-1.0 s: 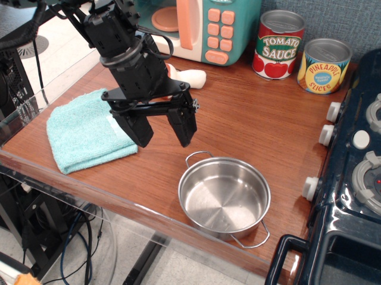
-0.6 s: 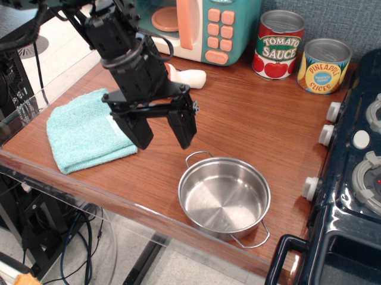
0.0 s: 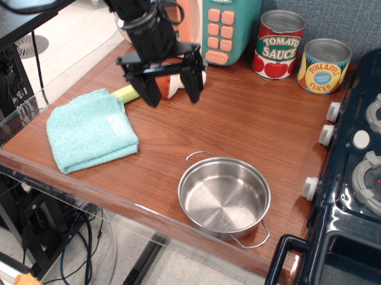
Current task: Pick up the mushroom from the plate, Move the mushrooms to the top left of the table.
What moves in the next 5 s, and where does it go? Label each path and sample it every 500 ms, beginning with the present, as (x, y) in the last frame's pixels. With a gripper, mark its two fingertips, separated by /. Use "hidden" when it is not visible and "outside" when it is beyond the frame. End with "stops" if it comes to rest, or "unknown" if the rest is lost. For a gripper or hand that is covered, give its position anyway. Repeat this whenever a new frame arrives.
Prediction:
brown and white toy mushroom: (178, 80) (178, 80) (178, 80) (180, 81) (180, 81) (176, 69) (189, 71) (197, 138) (216, 195) (219, 202) (219, 201)
black robot gripper: (154, 107)/(195, 103) (153, 81)/(193, 80) (152, 76)/(190, 76) (154, 85)/(186, 86) (159, 88)/(183, 89) (153, 75)/(178, 76) (160, 79)/(190, 80) (165, 137)/(195, 147) (186, 187)/(213, 203) (184, 191)/(223, 213) (185, 183)/(225, 206)

